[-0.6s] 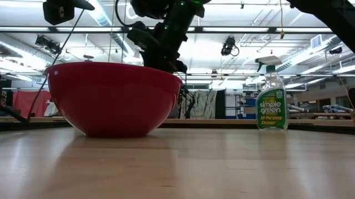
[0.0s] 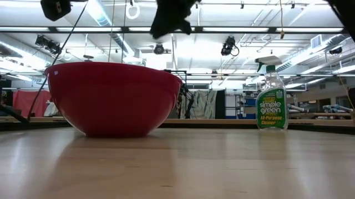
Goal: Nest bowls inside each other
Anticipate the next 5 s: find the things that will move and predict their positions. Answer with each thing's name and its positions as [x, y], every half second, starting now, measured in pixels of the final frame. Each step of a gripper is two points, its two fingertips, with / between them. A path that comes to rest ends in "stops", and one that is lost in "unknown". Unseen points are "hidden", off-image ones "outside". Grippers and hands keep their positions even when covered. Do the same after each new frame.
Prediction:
robot's left gripper: outside [94, 13]/[94, 10] [95, 30]/[95, 30] [93, 43]/[93, 43] [97, 57]/[97, 57] [96, 60]/[96, 60] [95, 74]/[95, 74] stops
robot's right gripper: [151, 37]/[154, 40] [166, 26]/[167, 30] [202, 43]/[203, 46] [230, 60]/[230, 64] [245, 72]/[245, 75] [251, 77]/[251, 81] [251, 80]/[252, 84] [252, 84]/[252, 85] stops

